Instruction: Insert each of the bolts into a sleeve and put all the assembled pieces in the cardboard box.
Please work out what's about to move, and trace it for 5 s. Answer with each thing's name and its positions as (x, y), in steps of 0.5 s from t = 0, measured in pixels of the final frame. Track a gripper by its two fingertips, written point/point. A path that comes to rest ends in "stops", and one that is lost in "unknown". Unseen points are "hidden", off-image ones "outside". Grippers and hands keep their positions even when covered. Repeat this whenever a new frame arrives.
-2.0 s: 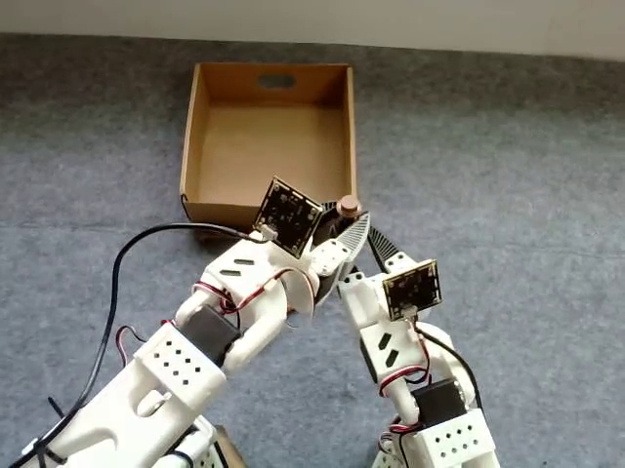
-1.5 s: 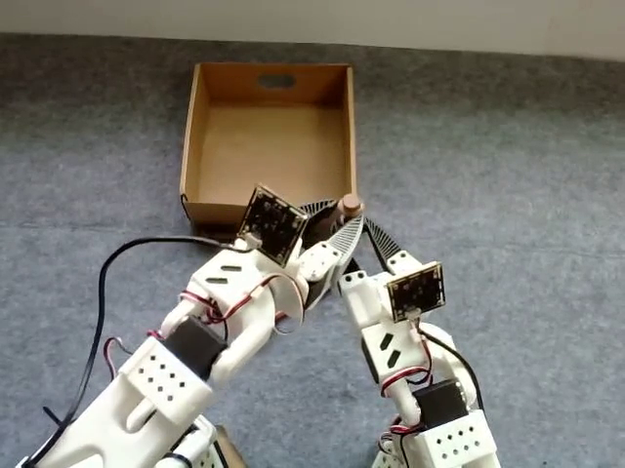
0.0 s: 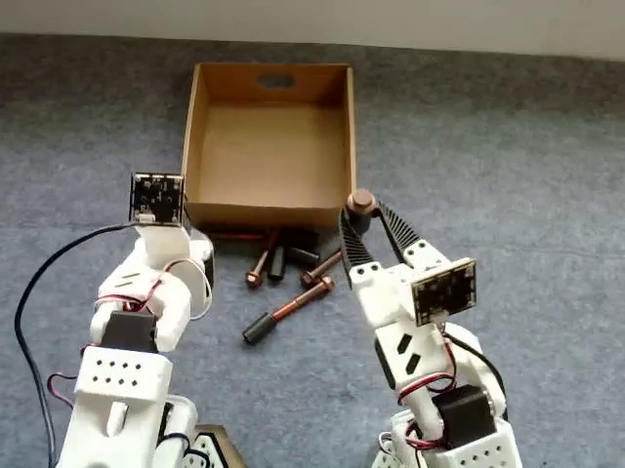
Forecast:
copper bolt: (357, 220) (337, 168) (323, 148) (323, 153) (325, 163) (317, 178) (317, 186) stops
black sleeve: (358, 218) (337, 164) hidden hidden hidden hidden hidden hidden hidden hidden (320, 178)
left gripper: (182, 222)/(193, 227) (176, 262)/(193, 265) (180, 271)/(196, 273) (189, 277)/(204, 279) stops
right gripper: (344, 208)/(376, 202) (322, 159)/(353, 155) (311, 142)/(337, 138) (313, 146)/(335, 143) (315, 157)/(337, 154) (307, 171)/(328, 168) (307, 182)/(329, 178) (308, 181)/(332, 176) (307, 175)/(334, 170) (306, 159)/(336, 154) (304, 143)/(337, 138)

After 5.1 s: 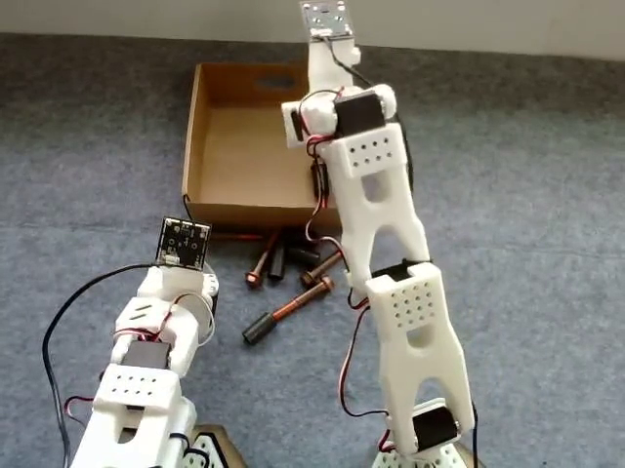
left gripper: (191, 278)/(205, 281) (170, 275)/(184, 275) (149, 272)/(162, 269) (128, 269)/(141, 263) (114, 273)/(126, 268) (106, 276)/(117, 270) stops
right gripper: (304, 139)/(337, 135) (296, 198)/(325, 188) (289, 256)/(313, 242) (281, 314)/(302, 295) (267, 332)/(285, 307) (257, 344)/(273, 314) (257, 345)/(266, 313) (256, 347)/(260, 312) (256, 342)/(258, 316) (277, 329)/(281, 310) (327, 304)/(341, 291)

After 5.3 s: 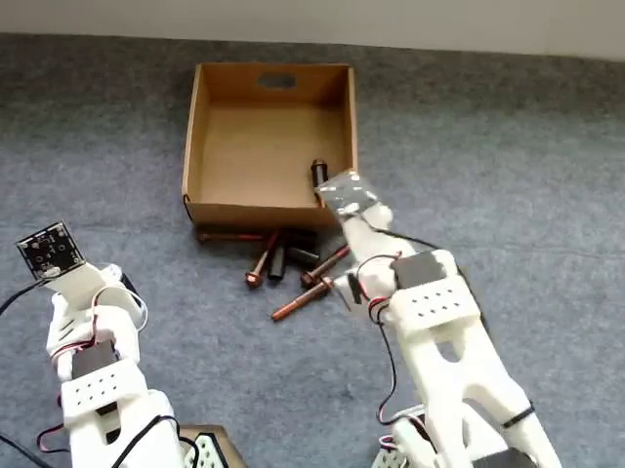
black sleeve: hidden hidden hidden hidden hidden (405, 262) (402, 273) stops
copper bolt: (263, 258) (263, 258) (263, 258) (263, 258) (263, 258) (263, 258) (263, 258) (266, 260) (268, 260) hidden (248, 275)
left gripper: (106, 276)/(117, 270) (106, 276)/(117, 270) (106, 276)/(117, 270) (110, 274)/(123, 269) (115, 273)/(128, 267) (141, 263)/(155, 261) (187, 260)/(216, 265) (232, 261)/(260, 271) (245, 259)/(270, 268) (247, 267)/(268, 276) (238, 278)/(249, 285)
right gripper: (357, 290)/(377, 280) (392, 304)/(411, 297) (390, 306)/(409, 299) (395, 295)/(416, 290) (401, 285)/(424, 280) (391, 260)/(419, 260) (387, 272)/(416, 271) stops

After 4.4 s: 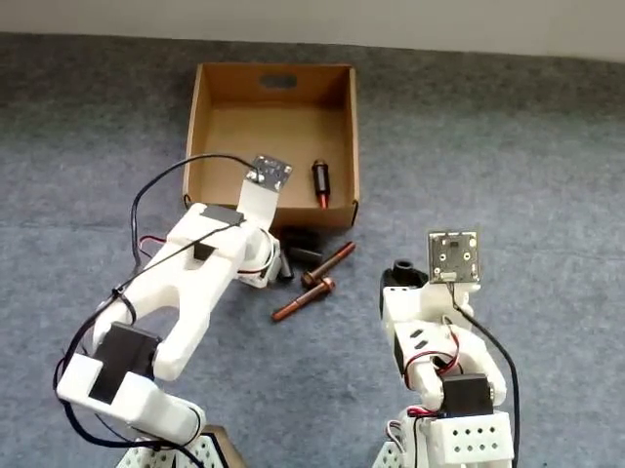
copper bolt: hidden (254, 270) (226, 294) (228, 328) (228, 331) (225, 327) (222, 322) stops
left gripper: (248, 265)/(270, 275) (245, 274)/(257, 281) (209, 294)/(217, 304) (206, 325)/(209, 336) (198, 321)/(208, 342) (195, 317)/(207, 332) (191, 312)/(207, 322) (187, 308)/(206, 312) (185, 317)/(206, 314) (188, 317)/(207, 309) (185, 323)/(205, 316)

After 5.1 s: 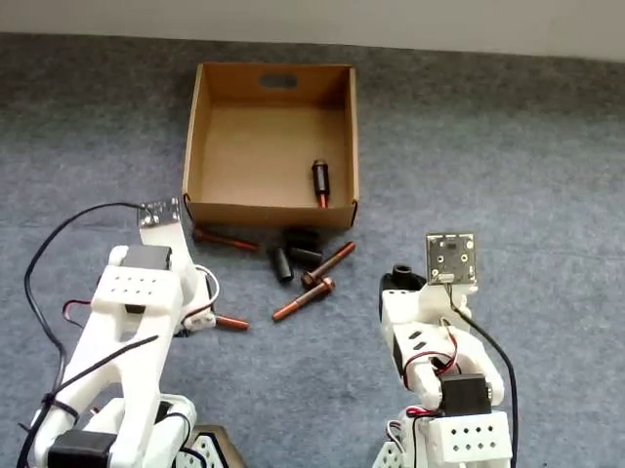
copper bolt: (218, 320) (219, 317) (220, 310) (217, 317) (215, 323) (219, 325) (228, 325) (237, 325) (242, 324) stops
left gripper: (185, 324)/(204, 318) (188, 316)/(208, 310) (190, 305)/(208, 297) (193, 311)/(211, 303) (195, 317)/(214, 310) (203, 318)/(223, 315) (215, 316)/(237, 320) (227, 313)/(251, 325) (233, 308)/(262, 320) (237, 307)/(265, 318) (244, 306)/(266, 316)

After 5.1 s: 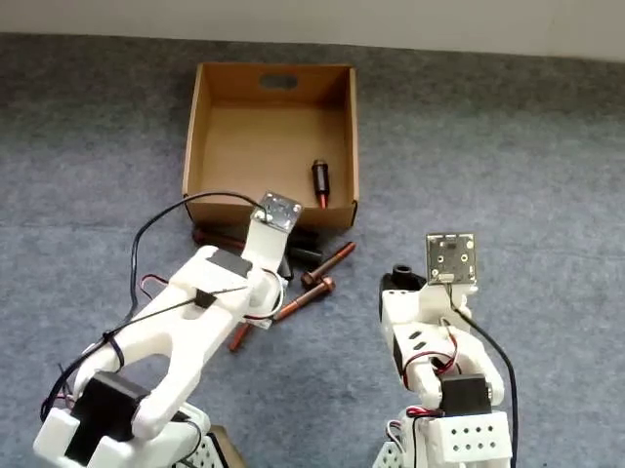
black sleeve: (401, 277) (401, 277) (401, 277) (371, 257) (351, 237) (352, 232) stops
copper bolt: (247, 324) (246, 325) hidden (262, 201) (281, 195) (313, 190) (340, 186) (343, 184) (342, 184) (338, 184) (344, 177)
left gripper: (245, 306)/(266, 316) (248, 288)/(262, 294) (254, 234)/(268, 238) (252, 196)/(272, 197) (272, 181)/(293, 181) (305, 174)/(326, 176) (334, 168)/(354, 172) (336, 166)/(356, 170) (334, 166)/(355, 170) (330, 166)/(351, 170) (336, 158)/(357, 163)
right gripper: (386, 276)/(415, 275) (386, 276)/(415, 275) (386, 276)/(415, 275) (356, 254)/(385, 250) (336, 232)/(365, 227) (336, 226)/(365, 221) stops

